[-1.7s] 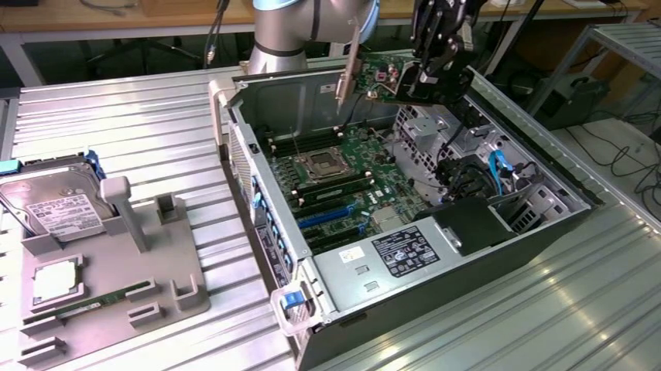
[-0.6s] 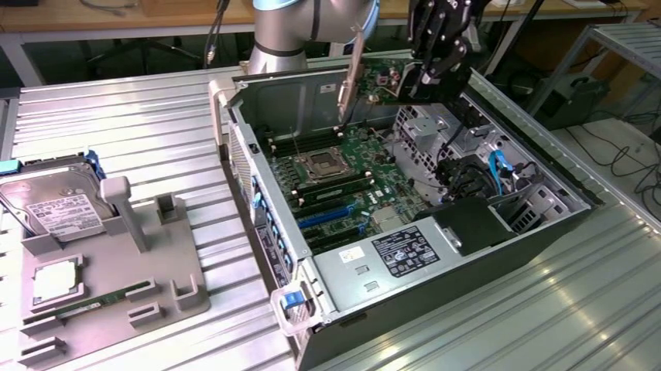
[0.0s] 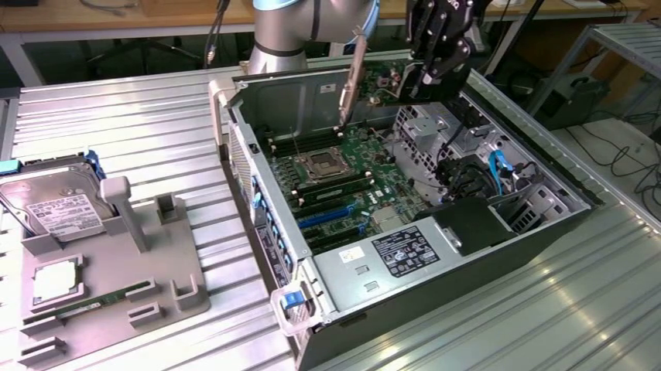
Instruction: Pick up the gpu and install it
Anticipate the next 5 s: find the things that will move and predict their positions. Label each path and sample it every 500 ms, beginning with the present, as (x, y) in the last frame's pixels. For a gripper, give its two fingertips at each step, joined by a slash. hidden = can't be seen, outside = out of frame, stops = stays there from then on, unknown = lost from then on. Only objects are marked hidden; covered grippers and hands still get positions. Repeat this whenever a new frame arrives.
green graphics card with black fan: (407, 82) (406, 83) (405, 84) (404, 86) (402, 87) (400, 89) (398, 92) (396, 95) (394, 97) stops
gripper: (412, 89)/(418, 98) (411, 89)/(417, 98) (409, 90)/(416, 99) (408, 92)/(415, 100) (408, 93)/(415, 102) (404, 95)/(412, 104) (400, 98)/(407, 107) (398, 100)/(406, 109) (396, 102)/(403, 111) stops

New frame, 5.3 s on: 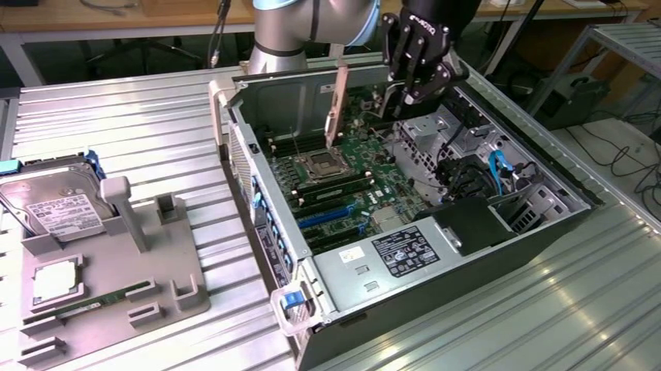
green graphics card with black fan: (390, 102) (390, 104) (389, 107) (388, 109) (388, 112) (388, 114) (387, 117) (386, 120) (386, 122) (385, 125) (385, 128)
gripper: (393, 107)/(400, 116) (393, 109)/(400, 118) (392, 111)/(399, 120) (391, 114)/(398, 123) (390, 116)/(397, 125) (390, 119)/(397, 128) (390, 122)/(397, 131) (389, 125)/(396, 134) (388, 128)/(395, 137) (388, 131)/(395, 140) (387, 133)/(394, 142)

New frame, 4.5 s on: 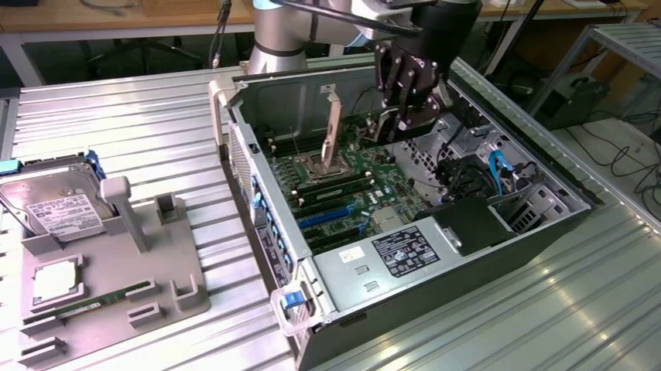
green graphics card with black fan: (385, 125) (385, 128) (384, 132) (383, 135) (382, 138) (382, 141) (381, 144) (380, 146) (379, 149) stops
gripper: (388, 131)/(395, 140) (387, 133)/(394, 142) (386, 136)/(393, 145) (386, 140)/(392, 149) (385, 142)/(392, 151) (384, 145)/(391, 154) (384, 147)/(391, 157) (383, 150)/(390, 159) (383, 152)/(389, 162) stops

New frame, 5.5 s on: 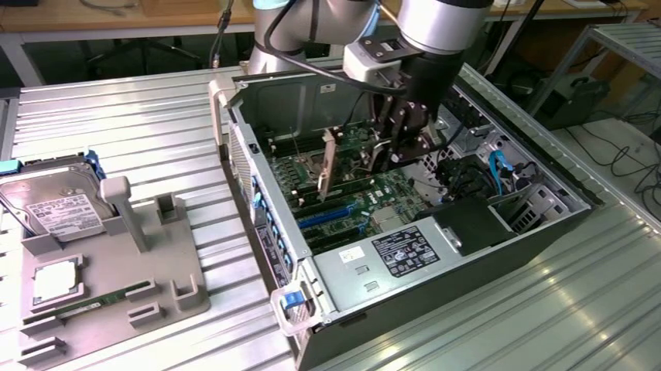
green graphics card with black fan: (377, 156) (375, 157) (372, 159) (370, 160) (369, 161) (368, 162) (367, 163) (365, 164) (362, 163) stops
gripper: (381, 159)/(388, 169) (378, 161)/(385, 171) (373, 164)/(380, 173) (372, 165)/(379, 175) (372, 166)/(378, 176) (371, 167)/(377, 177) (370, 169)/(376, 178) (368, 170)/(374, 179) (365, 169)/(371, 178) stops

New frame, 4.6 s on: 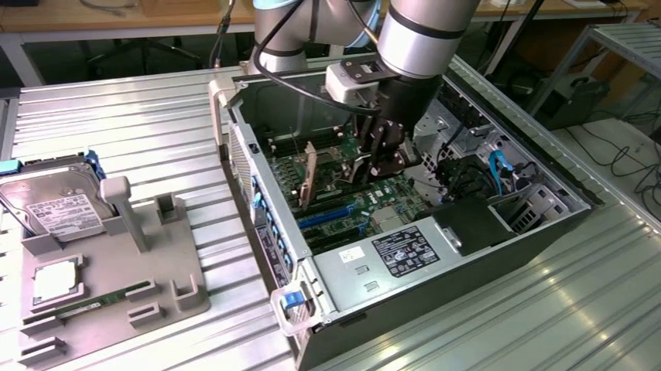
green graphics card with black fan: (359, 167) (359, 168) (359, 167) (358, 165) (357, 163) (356, 161) (355, 163) (354, 167) (352, 171) (348, 176) (344, 181)
gripper: (363, 171)/(369, 181) (363, 172)/(368, 181) (363, 172)/(368, 181) (362, 171)/(368, 180) (359, 167)/(365, 176) (359, 167)/(365, 175) (359, 167)/(364, 176) (357, 172)/(363, 181) (356, 176)/(361, 185) (354, 180)/(360, 188) (349, 183)/(355, 192)

